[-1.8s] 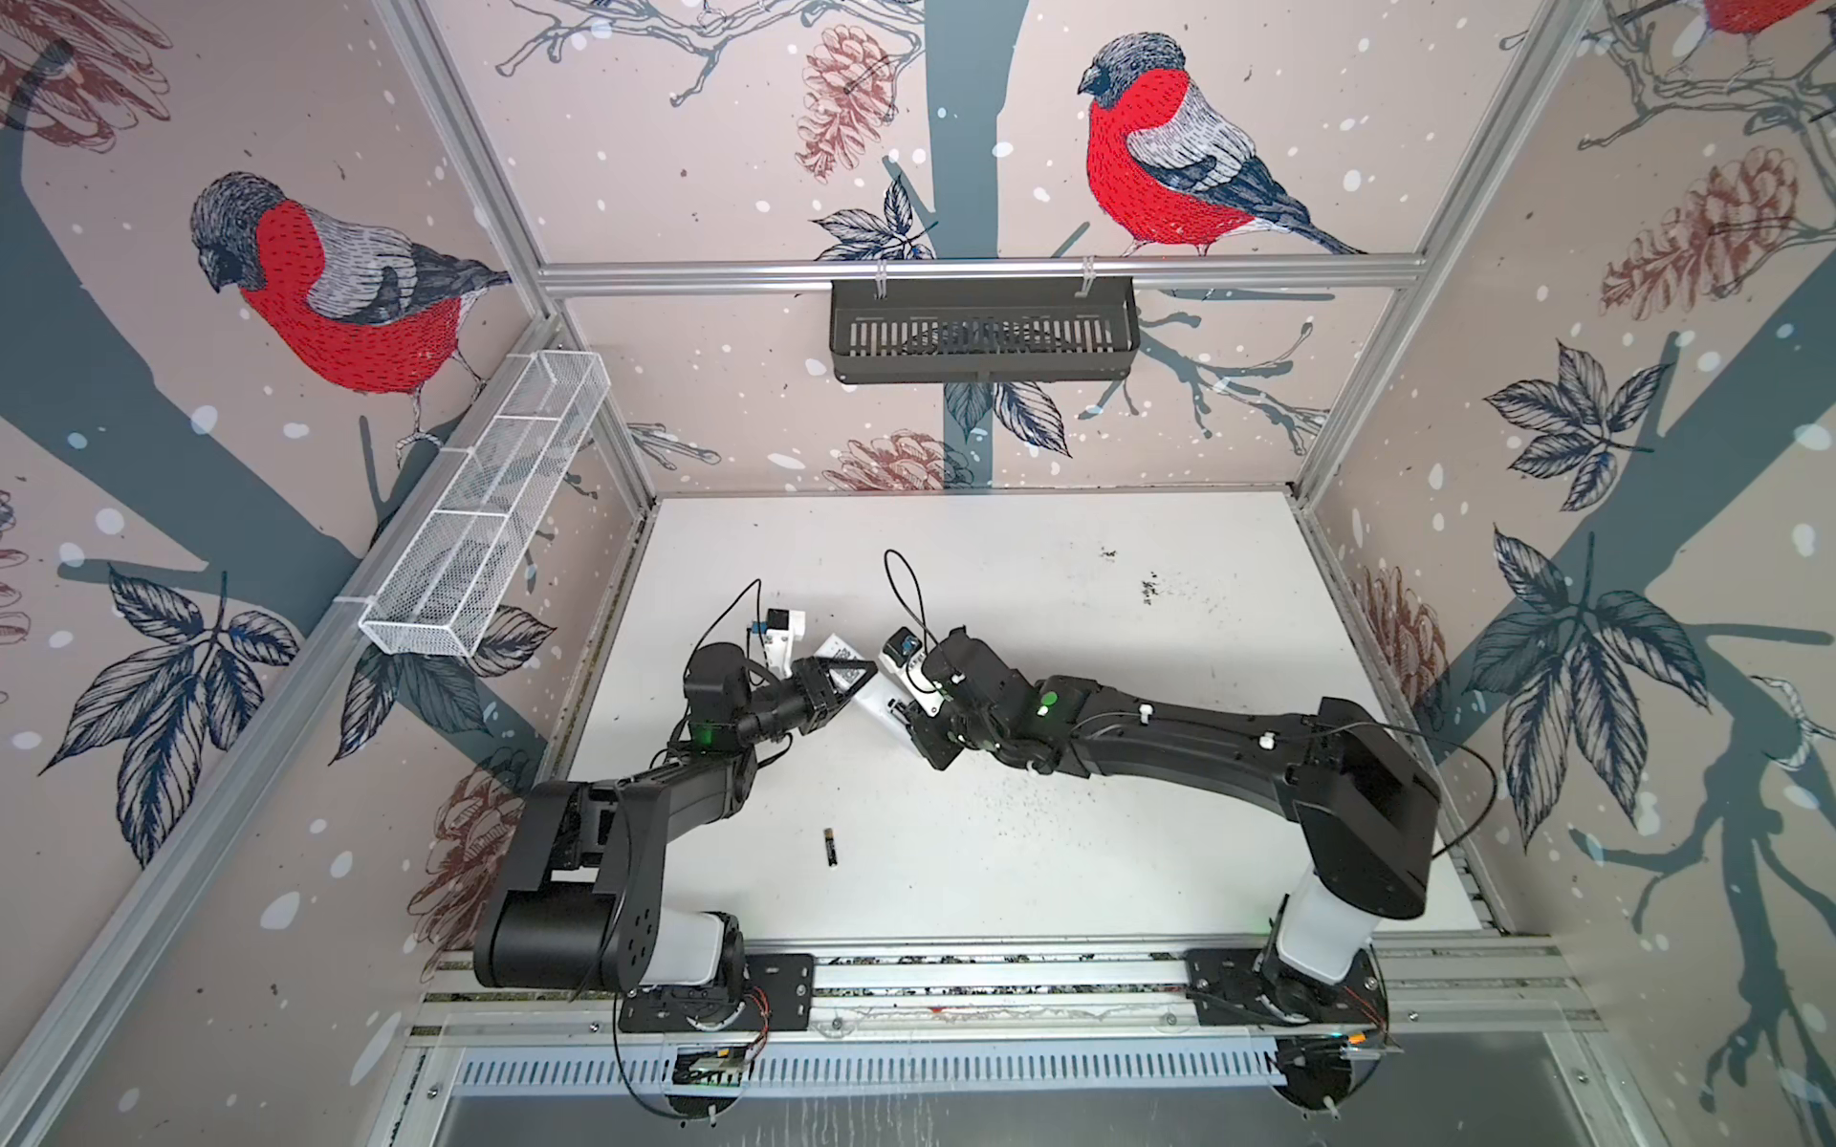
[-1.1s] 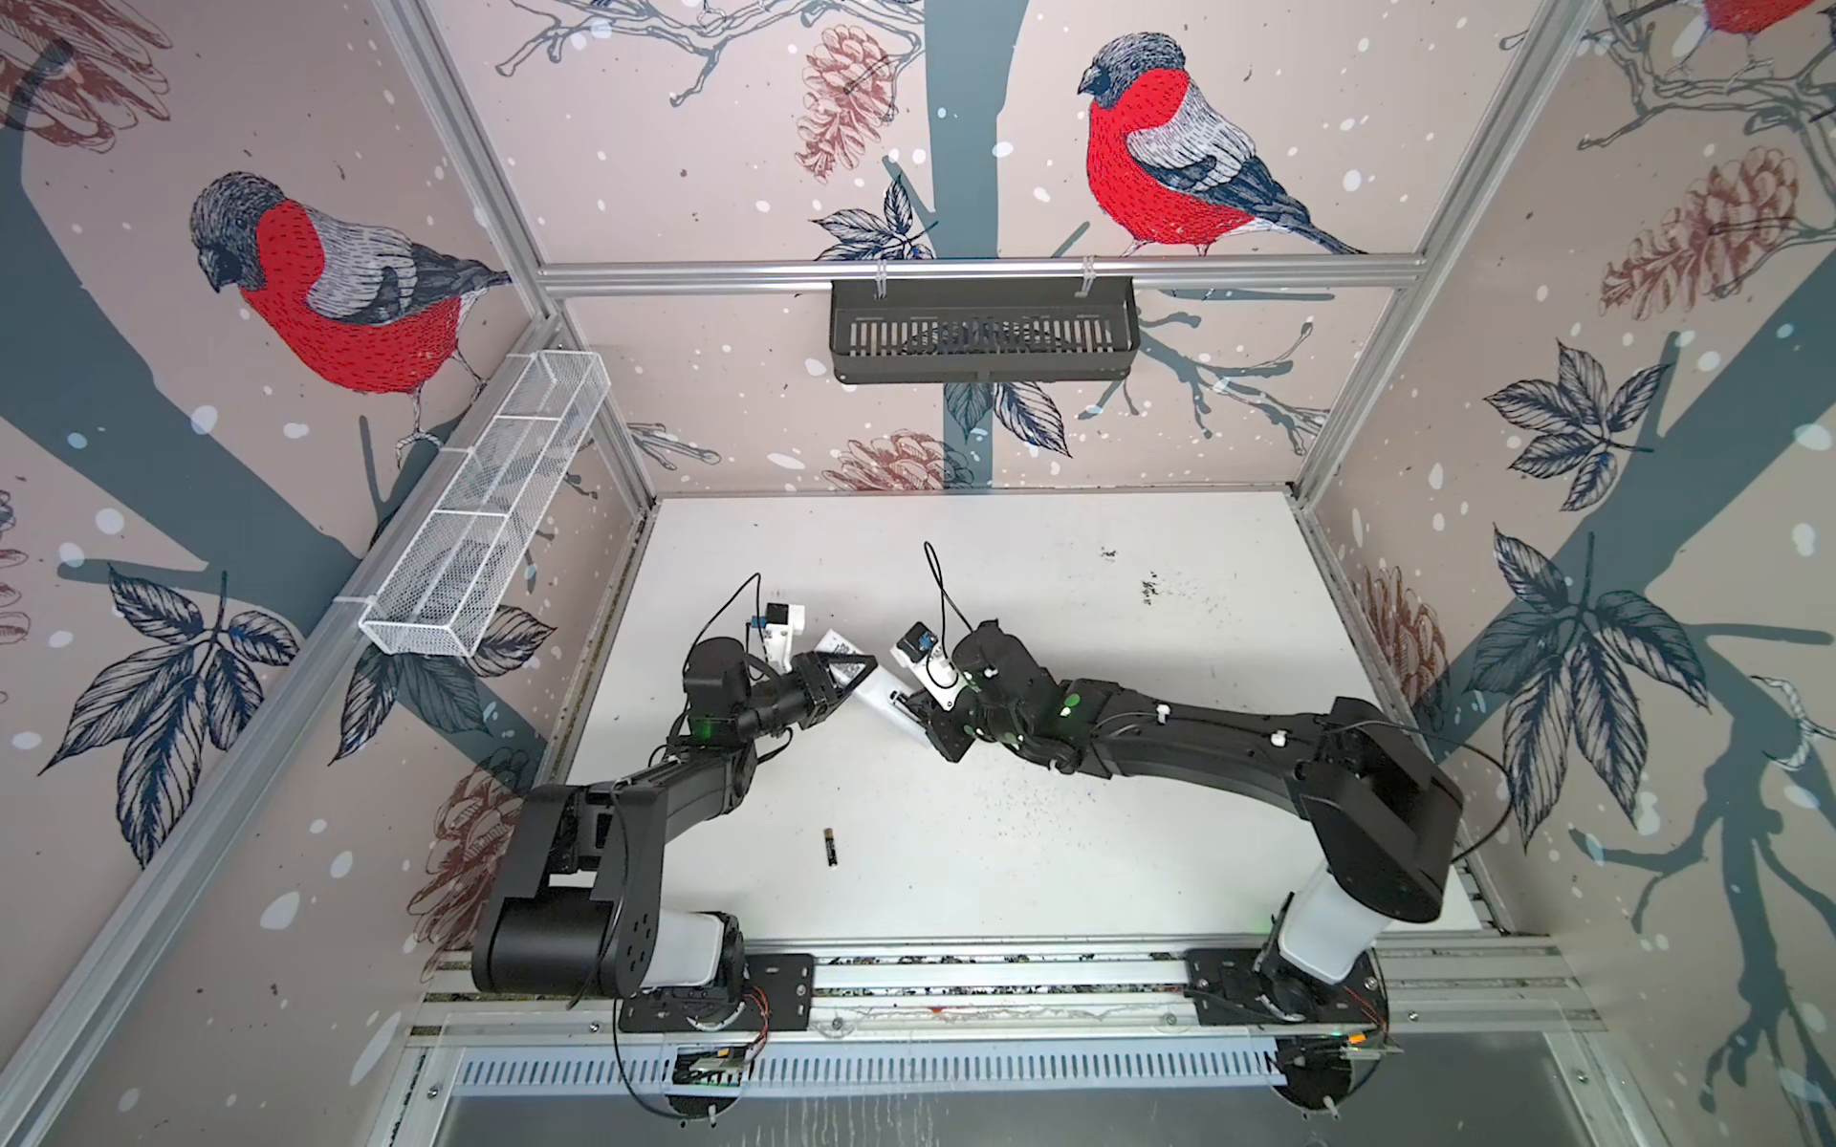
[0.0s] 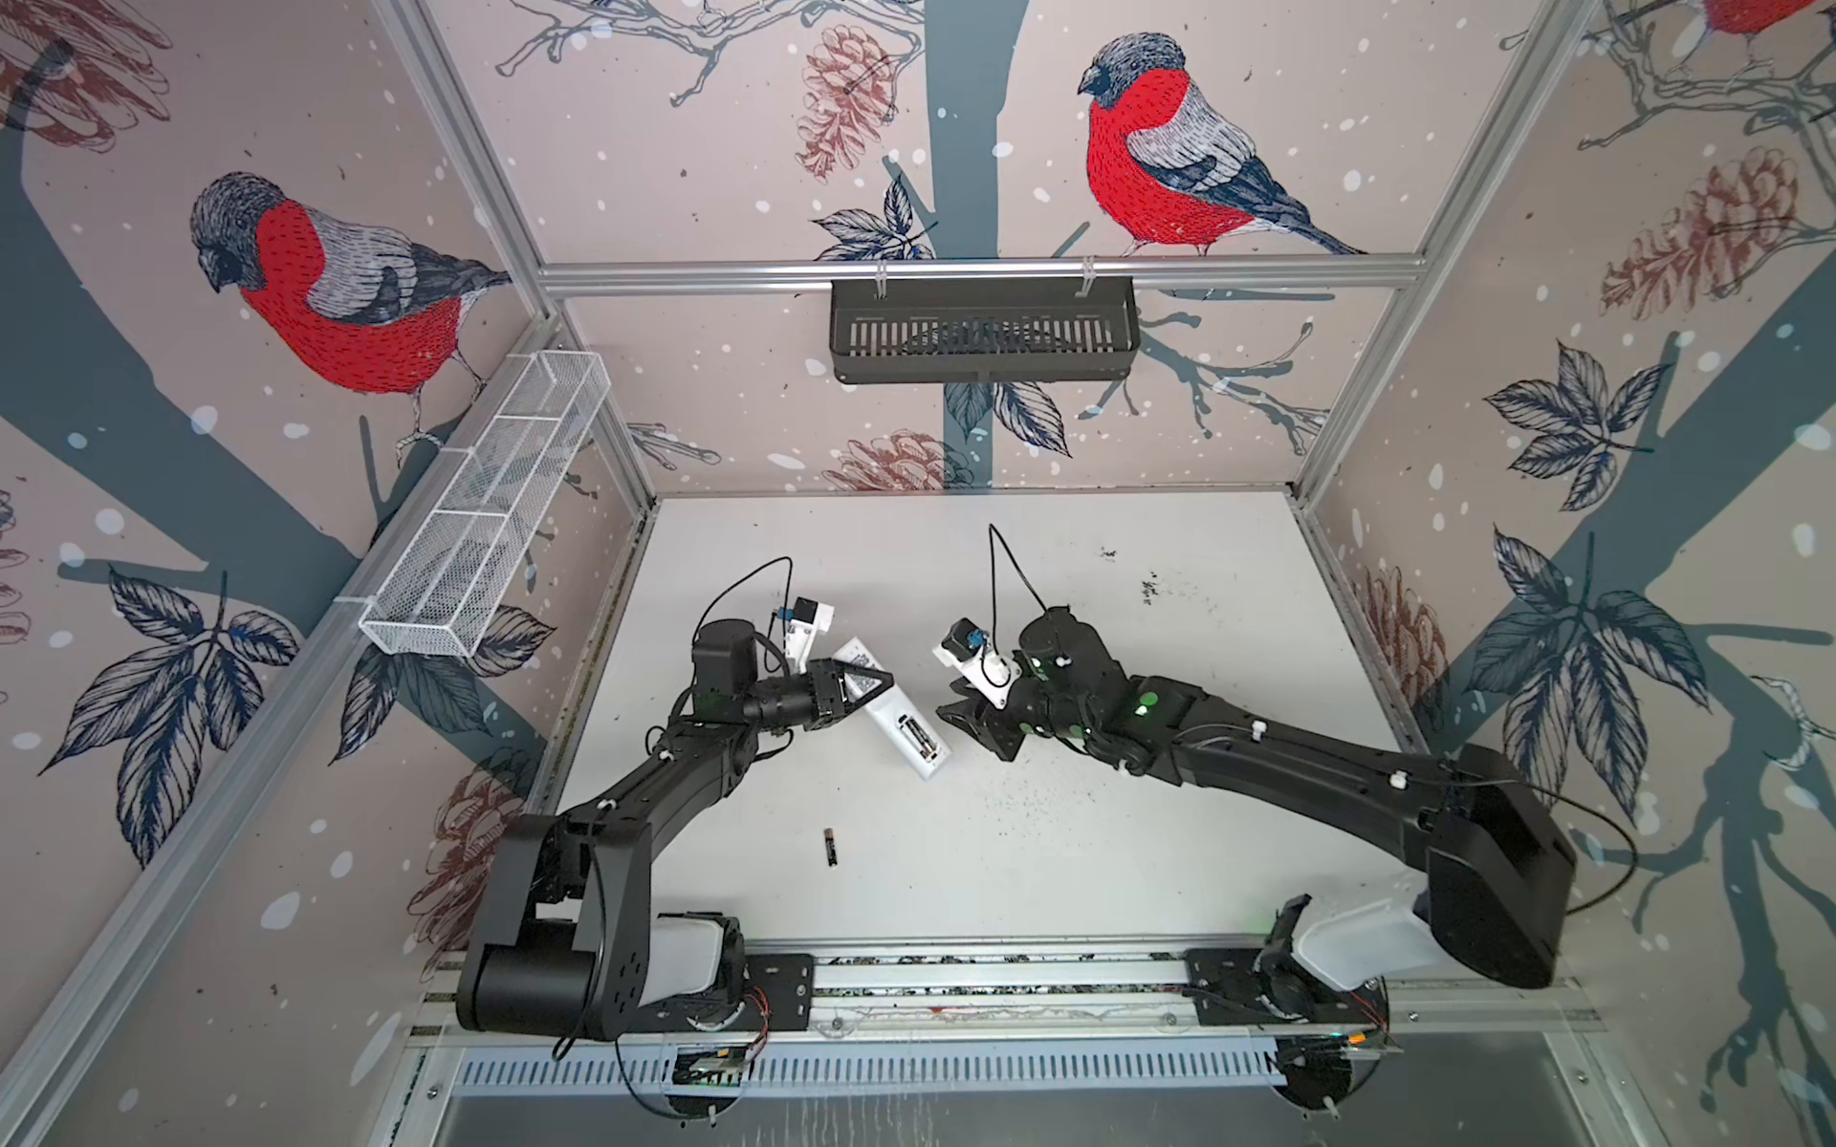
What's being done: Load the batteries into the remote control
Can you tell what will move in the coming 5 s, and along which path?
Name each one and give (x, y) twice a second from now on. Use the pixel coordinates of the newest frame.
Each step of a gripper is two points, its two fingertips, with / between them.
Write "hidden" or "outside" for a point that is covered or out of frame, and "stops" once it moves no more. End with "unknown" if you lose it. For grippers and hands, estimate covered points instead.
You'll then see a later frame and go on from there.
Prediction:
white remote control: (892, 708) (895, 717) (895, 714) (892, 712) (832, 701) (763, 686) (740, 678) (739, 678) (745, 682) (765, 686) (788, 689)
small black battery: (915, 737) (915, 743) (915, 740) (915, 737) (855, 730) hidden hidden hidden hidden hidden (808, 717)
robot's left gripper: (888, 683)/(892, 680) (897, 690)/(902, 689) (897, 688)/(902, 688) (897, 684)/(902, 684) (832, 676)/(843, 674) (754, 668)/(769, 665) (739, 664)/(755, 661) (740, 665)/(756, 662) (743, 668)/(758, 665) (760, 672)/(774, 669) (781, 668)/(795, 666)
robot's right gripper: (940, 712)/(954, 688) (927, 753)/(949, 716) (926, 755)/(937, 738) (926, 751)/(940, 730) (907, 778)/(934, 740) (821, 846)/(853, 813) (811, 843)/(835, 822) (825, 843)/(837, 832) (869, 841)/(876, 833) (913, 802)/(920, 796) (941, 771)/(947, 765)

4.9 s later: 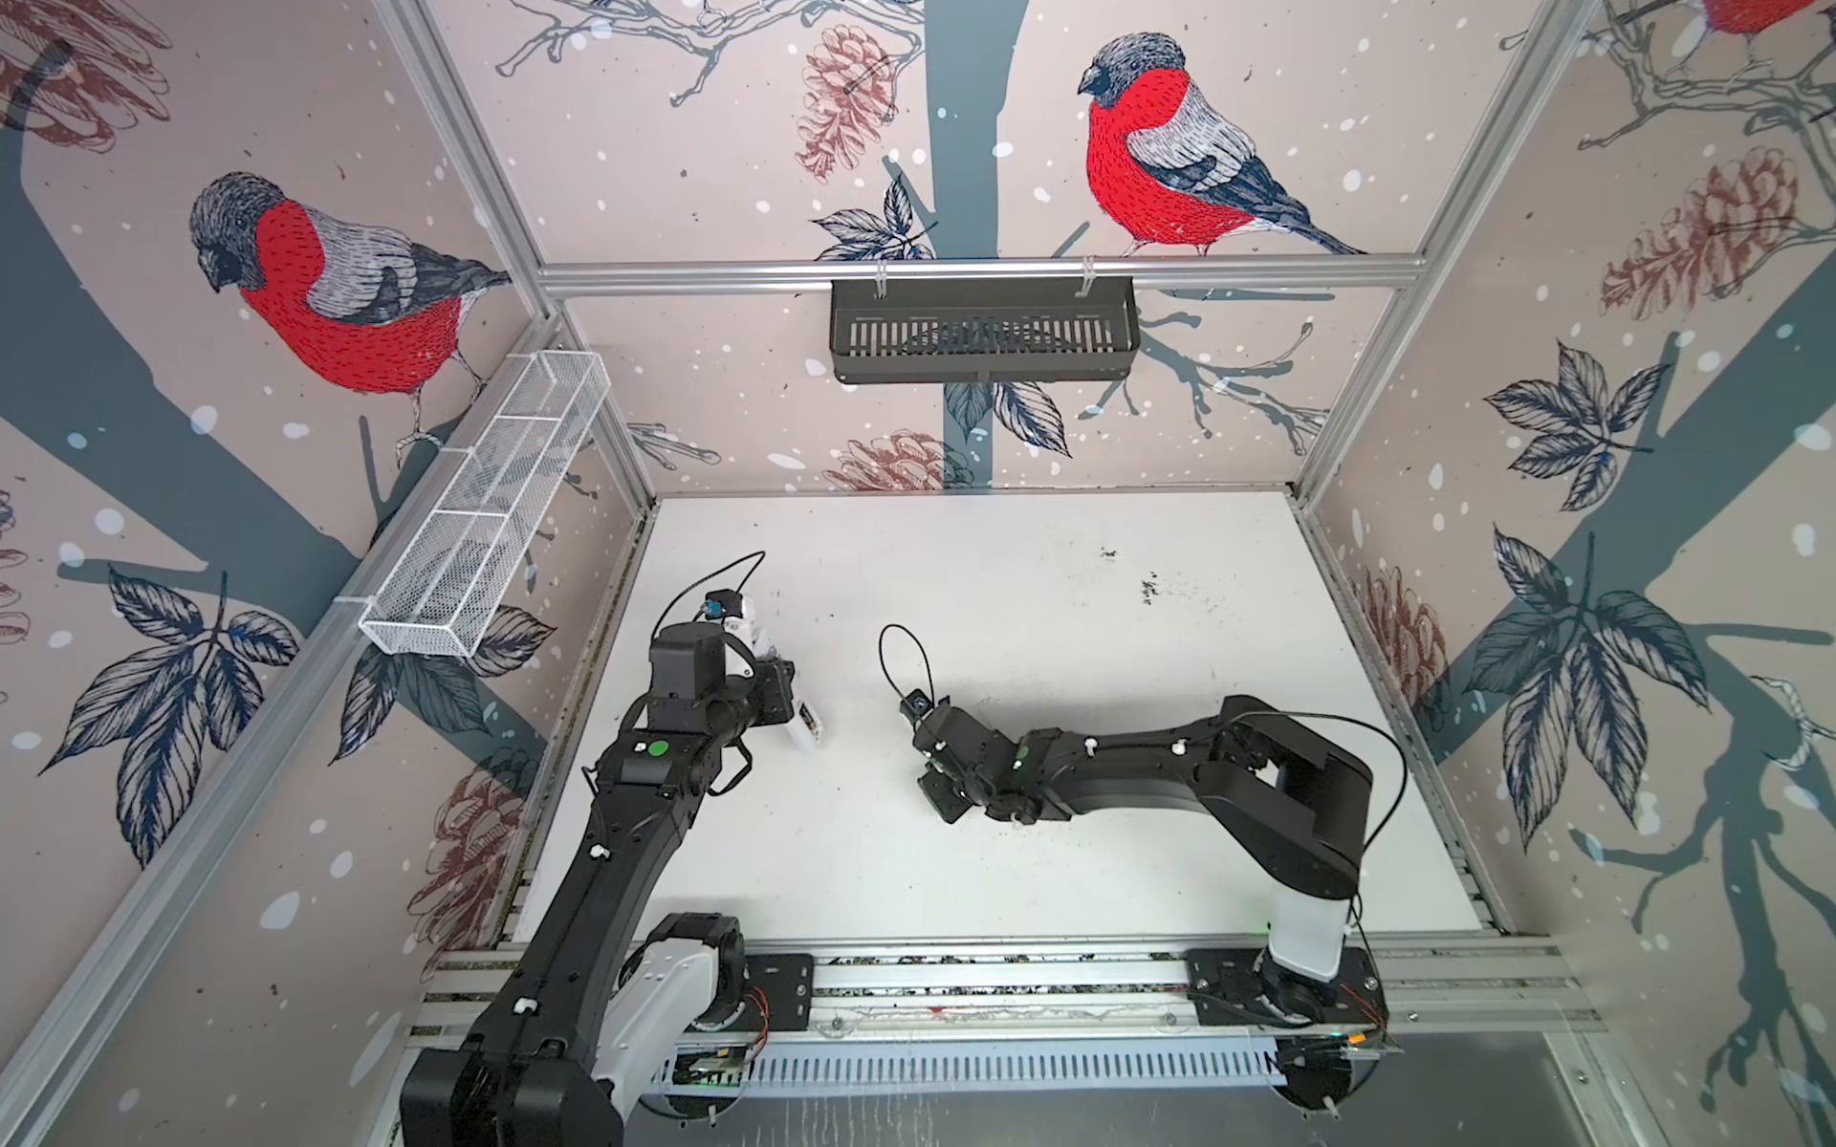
white remote control: (786, 688) (792, 690) (803, 693) (830, 699) (872, 707) (894, 709) stops
small black battery: (806, 717) (814, 719) (825, 721) (851, 728) (896, 737) (918, 737) hidden hidden hidden hidden hidden
robot's left gripper: (778, 668)/(792, 666) (785, 670)/(799, 669) (789, 670)/(803, 668) (819, 677)/(832, 677) (877, 681)/(885, 683) (902, 683)/(906, 684) stops
robot's right gripper: (935, 774)/(942, 768) (944, 773)/(956, 761) (947, 776)/(959, 763) (954, 776)/(961, 769) (946, 752)/(952, 745) (929, 751)/(933, 742) (918, 746)/(923, 737) (923, 749)/(931, 730) (927, 740)/(938, 718) (911, 738)/(917, 728) (917, 728)/(921, 722)

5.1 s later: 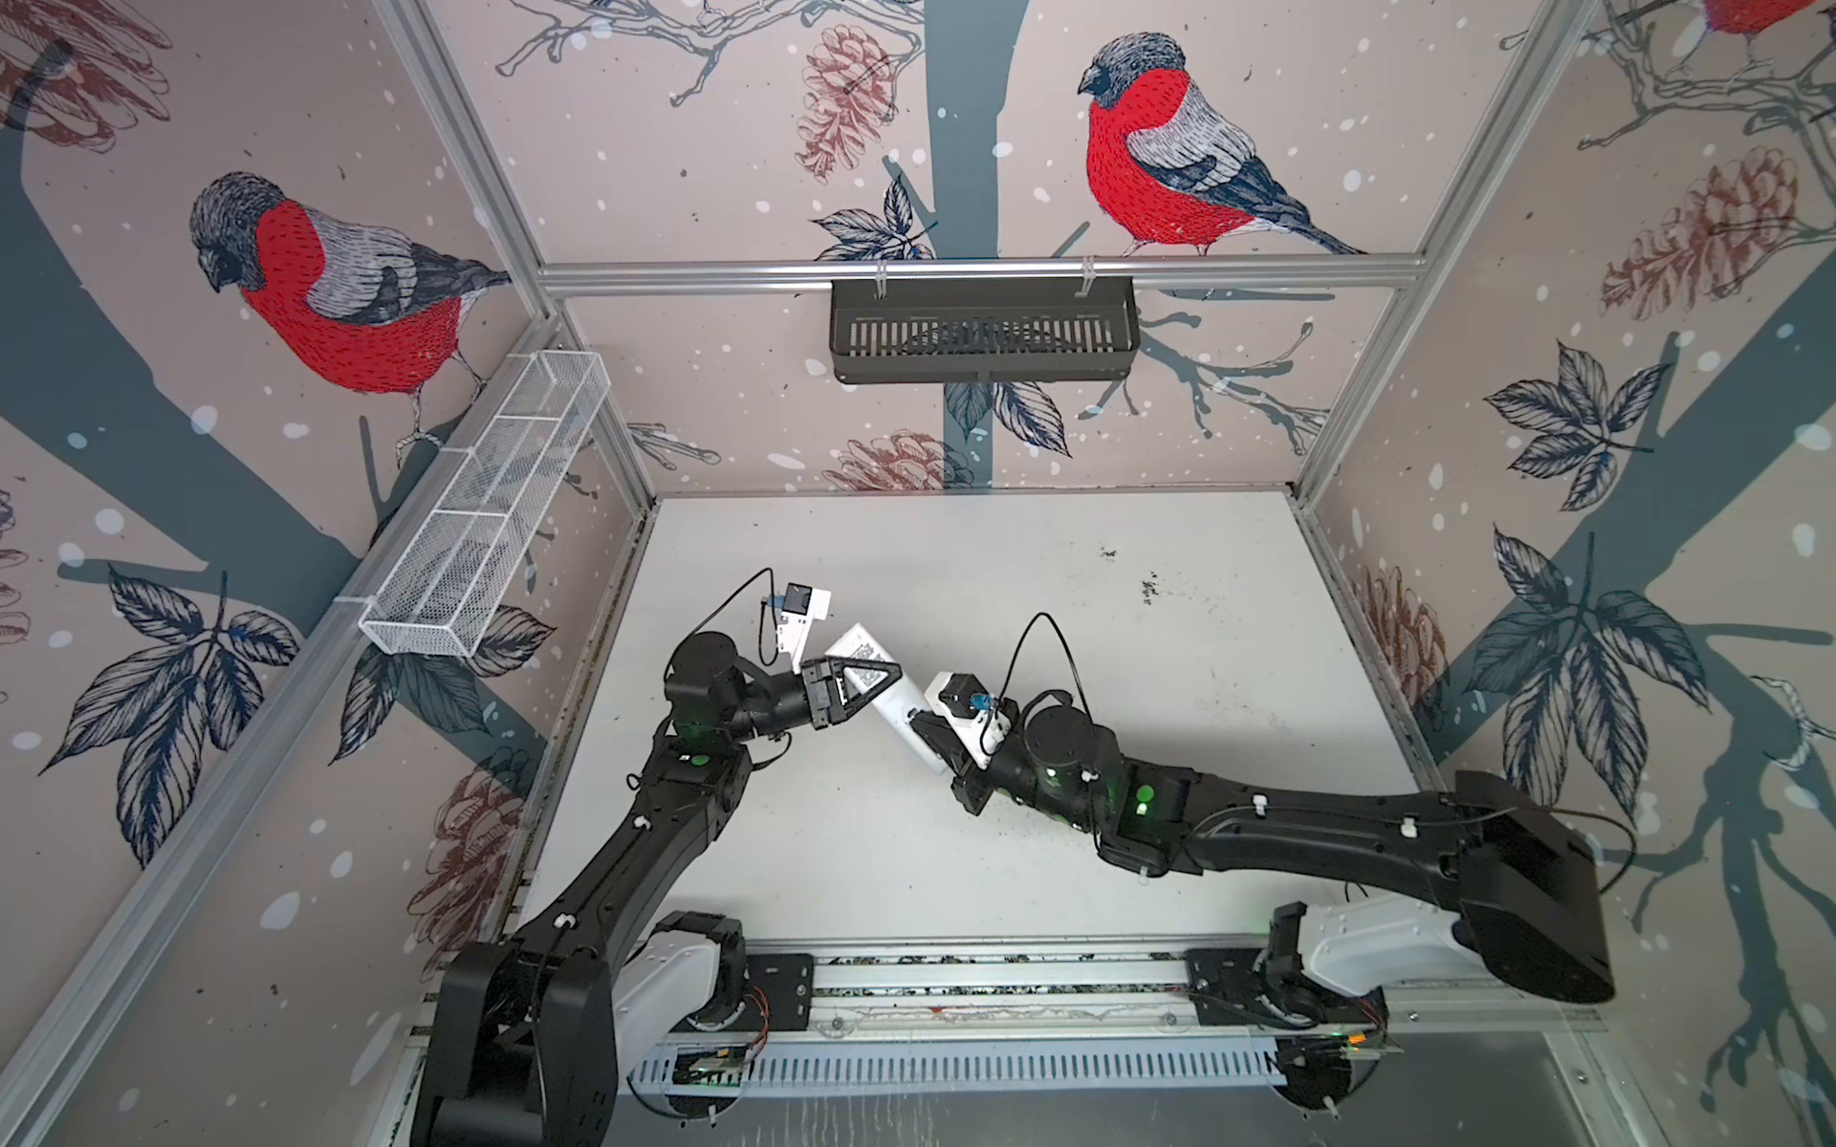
white remote control: (889, 700) (884, 694) (884, 694) (916, 721) (921, 728) (913, 718) (889, 715) (864, 712) stops
small black battery: hidden (909, 717) (914, 722) (939, 760) (944, 765) (936, 755) (908, 751) (880, 747) stops
small black battery: (918, 723) (915, 714) (921, 716) (948, 757) (952, 763) (944, 752) (916, 749) (886, 747) stops
robot's left gripper: (898, 670)/(901, 671) (890, 664)/(893, 663) (893, 661)/(896, 662) (921, 691)/(924, 694) (929, 699)/(931, 704) (926, 690)/(930, 695) (922, 684)/(927, 688) (862, 686)/(873, 685) stops
robot's right gripper: (916, 725)/(920, 719) (919, 728)/(923, 722) (944, 737)/(953, 723) (969, 741)/(997, 695) (947, 763)/(966, 725) (933, 754)/(942, 733) (937, 750)/(959, 715) (968, 721)/(1027, 694) (978, 728)/(1023, 704) (975, 718)/(1003, 700) (980, 713)/(994, 704)

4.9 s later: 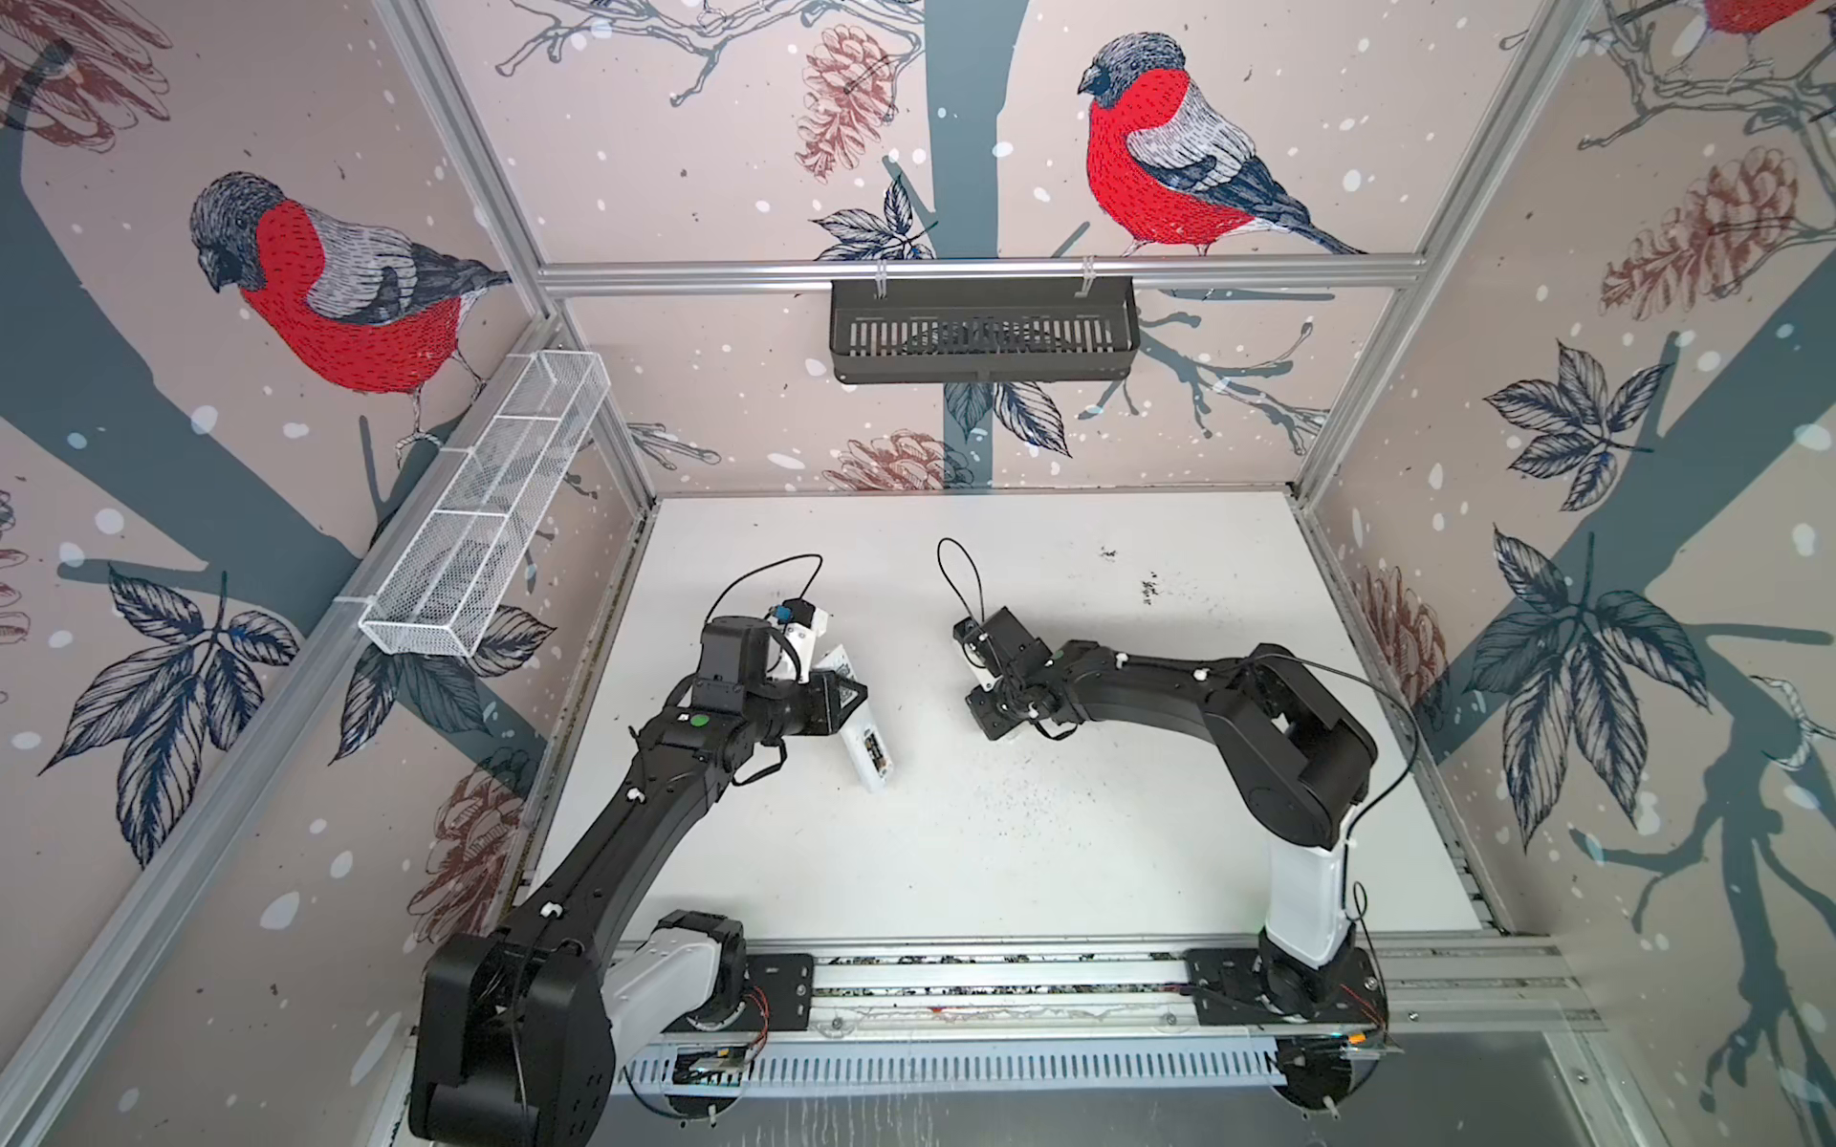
white remote control: (855, 717) (872, 715) (886, 713) (886, 709) (886, 705) (886, 705) (884, 705) (885, 705) (886, 704) (888, 704) (900, 712)
small black battery: (869, 751) (892, 750) (909, 748) (909, 741) (909, 737) hidden hidden hidden hidden hidden hidden
small black battery: (875, 751) (897, 748) (915, 745) (915, 738) (915, 734) hidden hidden hidden hidden hidden hidden
robot's left gripper: (855, 692)/(866, 691) (866, 693)/(876, 692) (893, 685)/(898, 683) (892, 680)/(896, 677) (890, 676)/(893, 673) (889, 676)/(892, 673) (887, 677)/(890, 674) (888, 677)/(890, 674) (889, 677)/(892, 675) (894, 673)/(897, 672) (909, 683)/(912, 684)
robot's right gripper: (980, 710)/(992, 702) (956, 705)/(968, 694) (910, 713)/(923, 699) (901, 715)/(915, 701) (899, 715)/(914, 701) (891, 720)/(906, 706) (891, 725)/(906, 711) (890, 741)/(932, 698) (922, 727)/(968, 681) (913, 734)/(957, 694) (918, 739)/(937, 705)

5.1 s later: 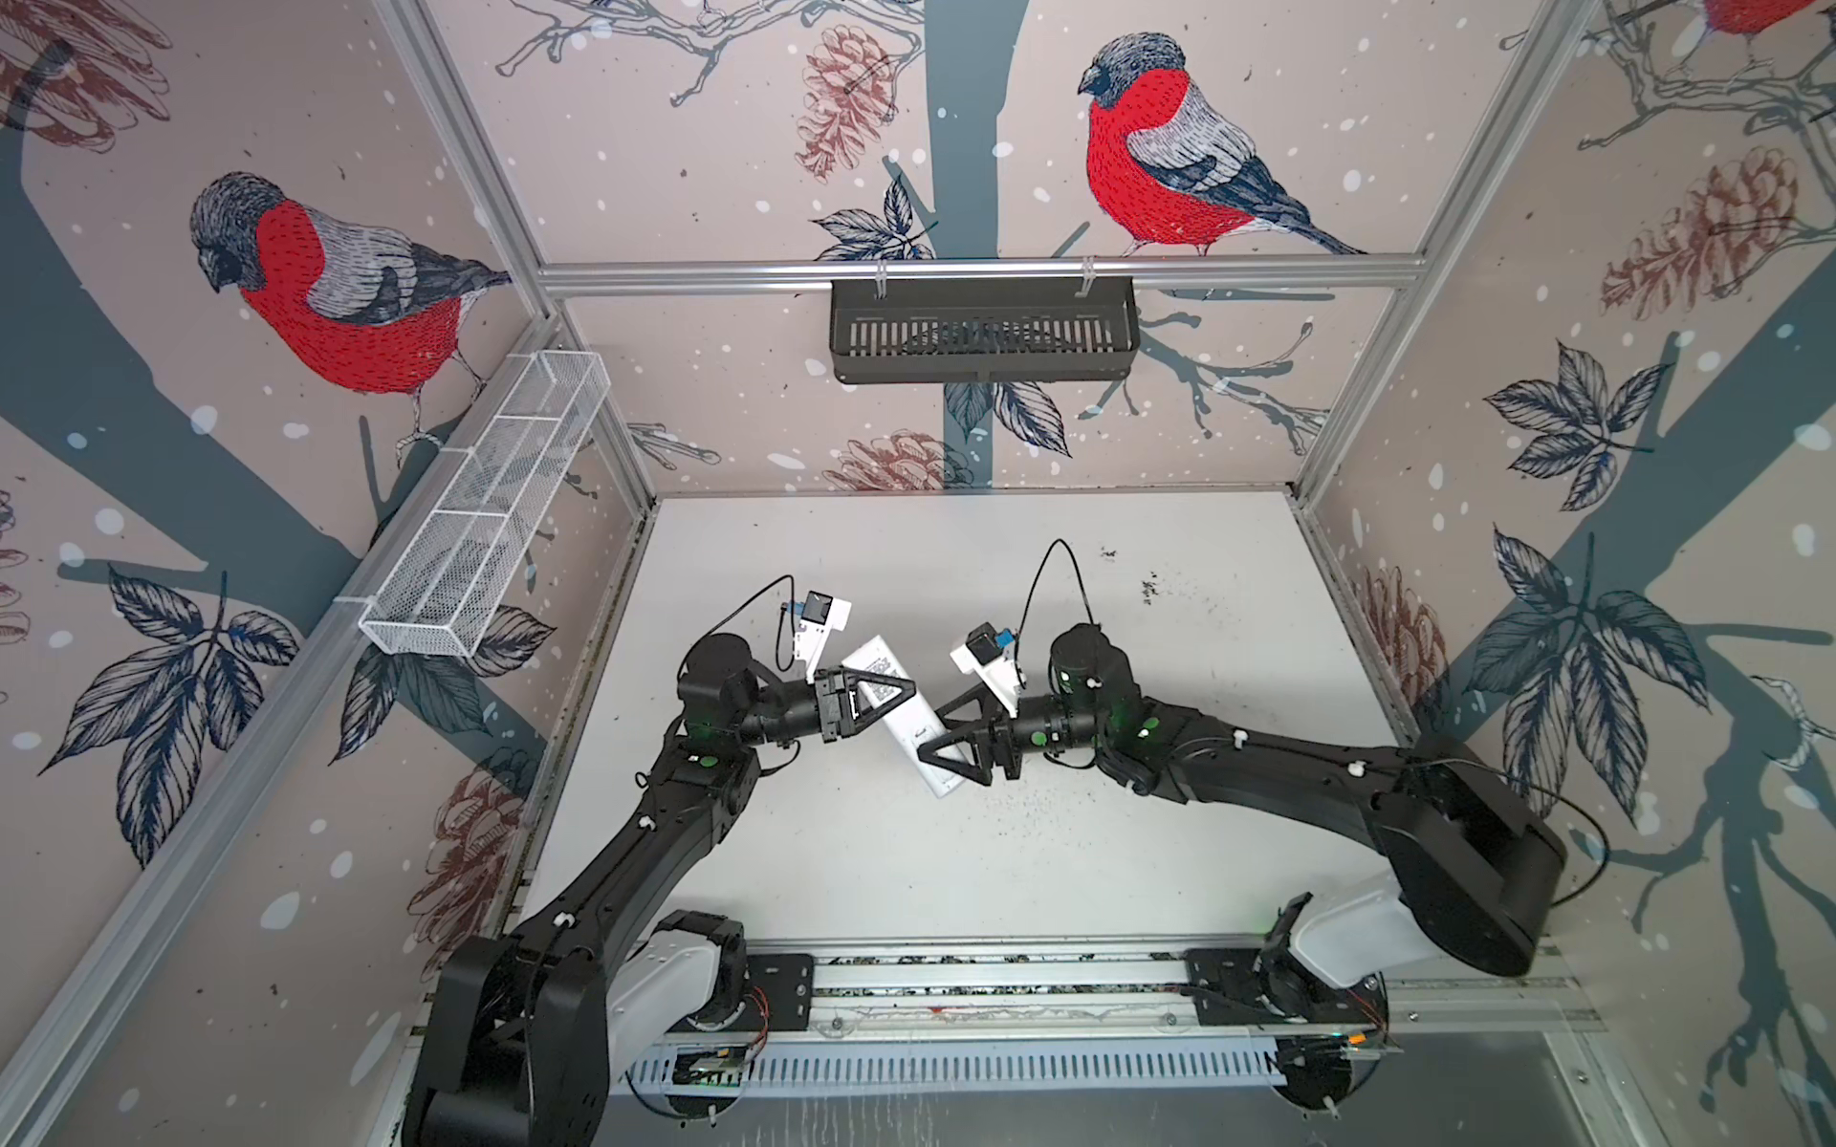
white remote control: (904, 714) (902, 710) (907, 703) (966, 673) hidden hidden hidden hidden (1036, 680) stops
robot's left gripper: (912, 686)/(914, 687) (914, 686)/(917, 689) (913, 680)/(920, 688) (867, 665)/(895, 667) (832, 675)/(878, 671) (826, 677)/(874, 674) (827, 681)/(875, 678) (834, 683)/(880, 681) (867, 659)/(923, 658) (778, 637)/(847, 637) (710, 651)/(779, 638)
robot's right gripper: (922, 753)/(934, 720) (919, 772)/(920, 757) (921, 763)/(922, 754) (961, 718)/(972, 713) (1042, 712)/(1058, 709) (1041, 709)/(1065, 704) (1029, 710)/(1067, 702) (1016, 706)/(1064, 696) (1072, 683)/(1142, 672) (1158, 627)/(1233, 631) (1214, 628)/(1288, 645)

